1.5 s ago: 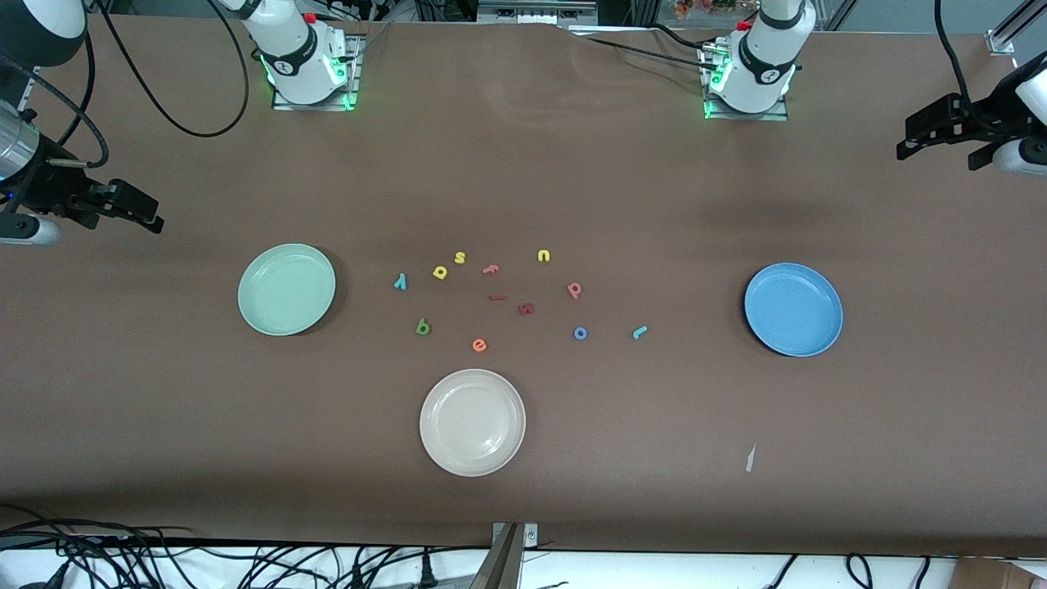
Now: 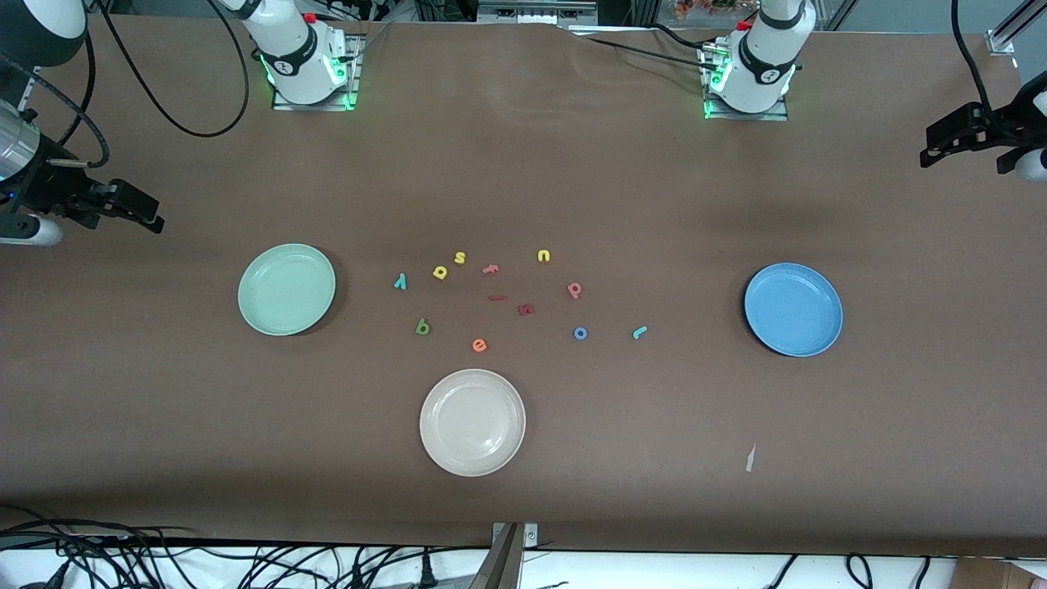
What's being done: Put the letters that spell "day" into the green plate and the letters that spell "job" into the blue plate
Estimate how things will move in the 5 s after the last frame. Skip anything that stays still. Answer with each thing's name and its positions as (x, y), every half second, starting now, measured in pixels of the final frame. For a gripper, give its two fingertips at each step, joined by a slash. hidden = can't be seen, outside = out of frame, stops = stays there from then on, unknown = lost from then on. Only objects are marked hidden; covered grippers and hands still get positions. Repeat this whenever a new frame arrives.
robot's right gripper: (100, 224)/(159, 228) (102, 224)/(161, 228) (102, 224)/(162, 228) (104, 224)/(163, 227) (104, 224)/(164, 227) (105, 224)/(164, 227) (105, 224)/(164, 227) (105, 224)/(164, 227) (132, 227)/(192, 227) (241, 279)/(294, 272) (326, 288)/(373, 290)

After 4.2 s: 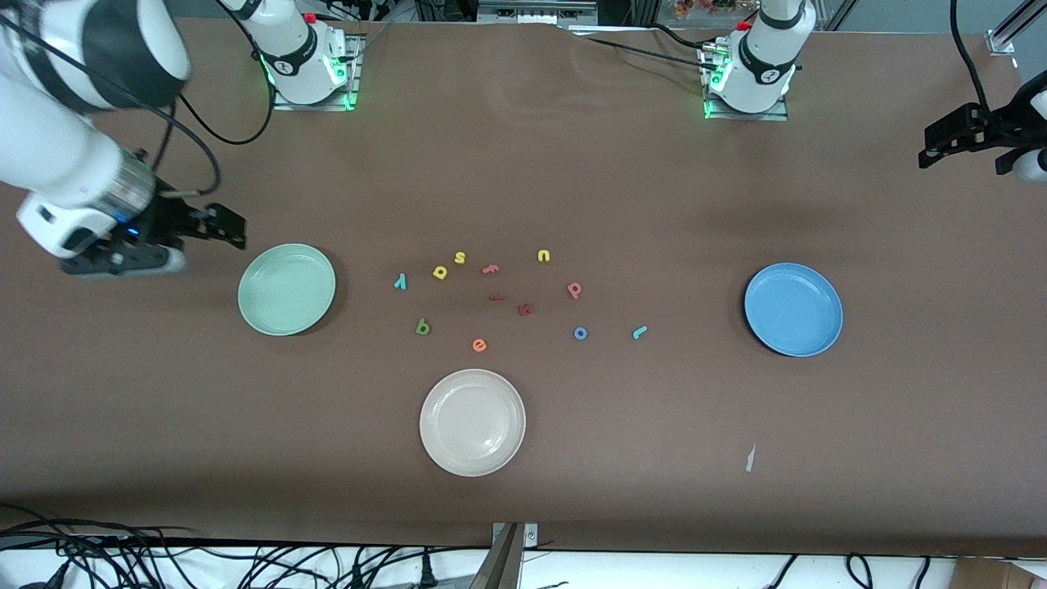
robot's left gripper: (920, 161)/(992, 166) (910, 160)/(982, 167) (909, 159)/(982, 166) (909, 158)/(983, 166) (908, 159)/(981, 167) (904, 167)/(976, 175) (873, 179)/(939, 191) (790, 218)/(849, 236) (719, 264)/(769, 283) (664, 292)/(711, 314) (637, 321)/(680, 342)
robot's right gripper: (182, 248)/(239, 244) (291, 295)/(340, 292) (347, 283)/(391, 288) (370, 281)/(401, 287) (383, 281)/(409, 286) (391, 282)/(408, 286) (384, 287)/(395, 289) (299, 288)/(312, 288) (289, 283)/(319, 284) (317, 298)/(363, 305) (381, 329)/(419, 347)

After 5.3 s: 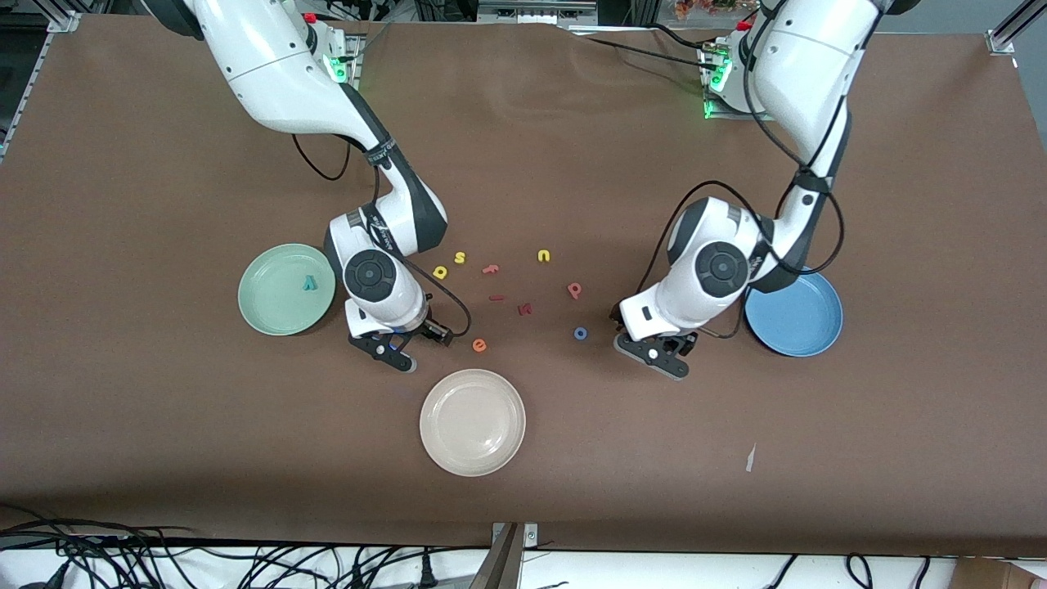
robot's left gripper: (622, 325)/(663, 345) (626, 304)/(663, 323) (632, 308)/(668, 330) (630, 310)/(666, 332) (627, 315)/(661, 338) (633, 321)/(654, 335) (640, 330)/(645, 332) (731, 344)/(736, 346) (774, 293)/(779, 296) (785, 278)/(790, 280) (772, 281)/(793, 291)
robot's right gripper: (408, 323)/(439, 339) (410, 327)/(431, 338) (417, 329)/(427, 334) (397, 329)/(408, 333) (302, 308)/(316, 308) (276, 285)/(289, 285) (265, 278)/(305, 278) (283, 275)/(331, 278) (285, 277)/(332, 280) (295, 276)/(341, 280) (366, 260)/(409, 275)

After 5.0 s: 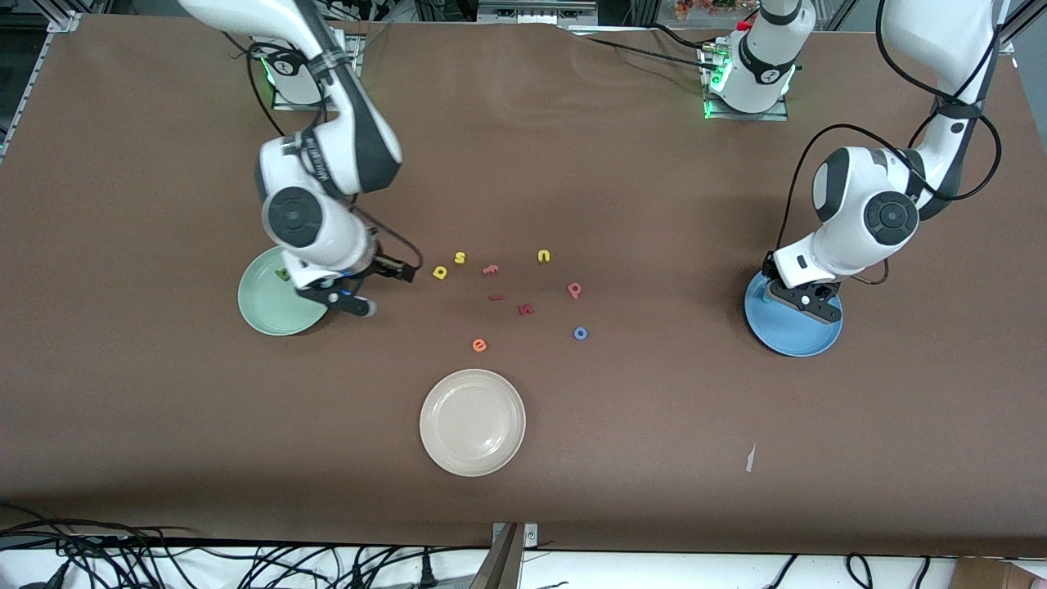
yellow letter a: (440, 272) (440, 272) hidden (440, 272) (412, 280) hidden hidden hidden (285, 306) stops
robot's left gripper: (772, 281)/(792, 290) (748, 287)/(776, 301) (629, 287)/(659, 307) (583, 307)/(618, 330) (566, 322)/(598, 344) (559, 315)/(591, 337) (569, 315)/(600, 336) (573, 318)/(597, 336) (568, 318)/(591, 335) stops
robot's right gripper: (362, 261)/(405, 276) (415, 257)/(449, 277) (422, 263)/(447, 279) (430, 266)/(451, 279) (421, 274)/(432, 280) (324, 284)/(337, 287) (278, 294)/(291, 295) (261, 292)/(297, 294) (260, 286)/(304, 287) (219, 275)/(268, 275) (162, 243)/(219, 241)

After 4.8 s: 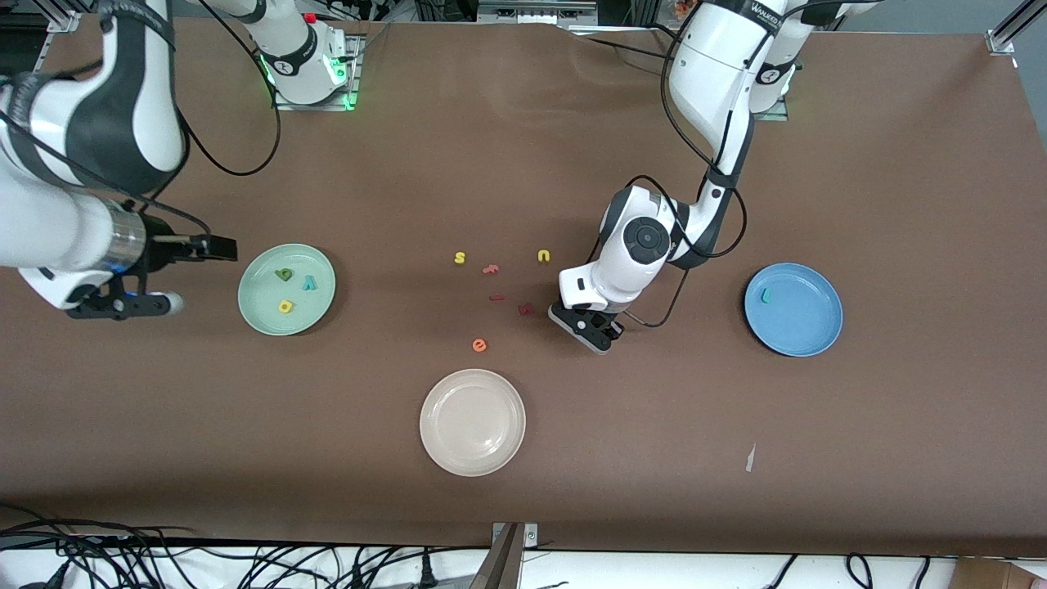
robot's left gripper: (572, 322)/(588, 334) (576, 326)/(586, 333) (576, 326)/(586, 333) (598, 331)/(609, 338) (713, 322)/(725, 328) (789, 284)/(802, 287) (798, 283)/(812, 287) (781, 286)/(811, 297) (658, 276)/(687, 291) (586, 273)/(616, 293) (585, 275)/(620, 298)
robot's right gripper: (178, 256)/(234, 254) (165, 237)/(224, 233) (164, 240)/(224, 235) (158, 240)/(219, 232) (117, 214)/(180, 216) (120, 204)/(180, 208) (120, 204)/(181, 208) (120, 205)/(180, 208) (119, 207)/(179, 210) (111, 208)/(173, 209) (110, 209)/(171, 209)

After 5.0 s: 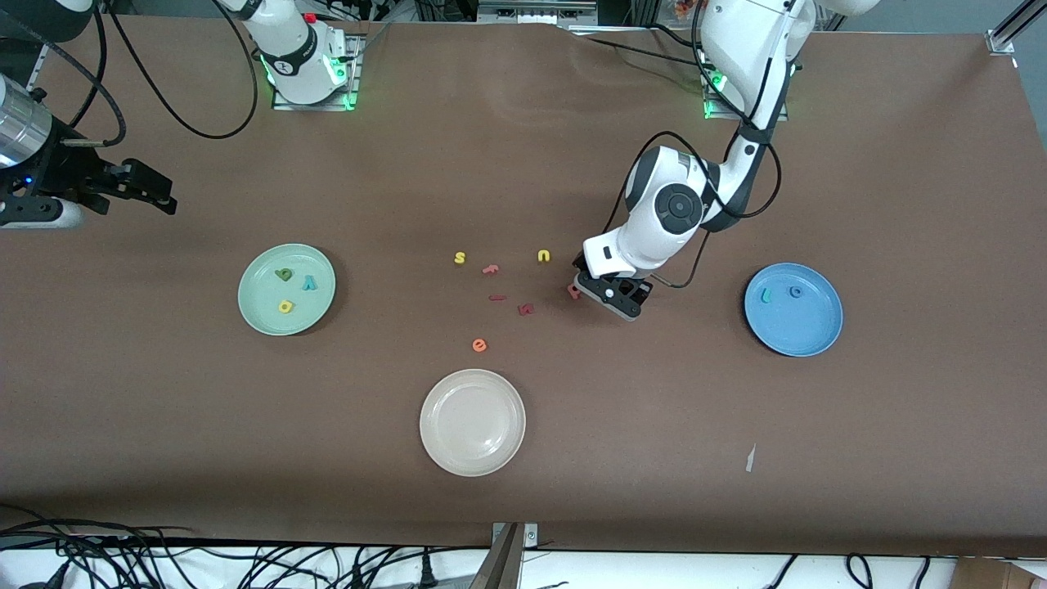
pink letter b: (574, 290) hidden hidden hidden hidden hidden hidden hidden hidden (795, 293) (799, 310)
robot's left gripper: (584, 276)/(620, 298) (563, 271)/(599, 291) (567, 272)/(601, 291) (561, 274)/(595, 293) (560, 278)/(593, 296) (569, 285)/(589, 297) (573, 289)/(585, 296) (616, 314)/(629, 321) (729, 308)/(742, 315) (789, 286)/(802, 293) (793, 282)/(823, 297)

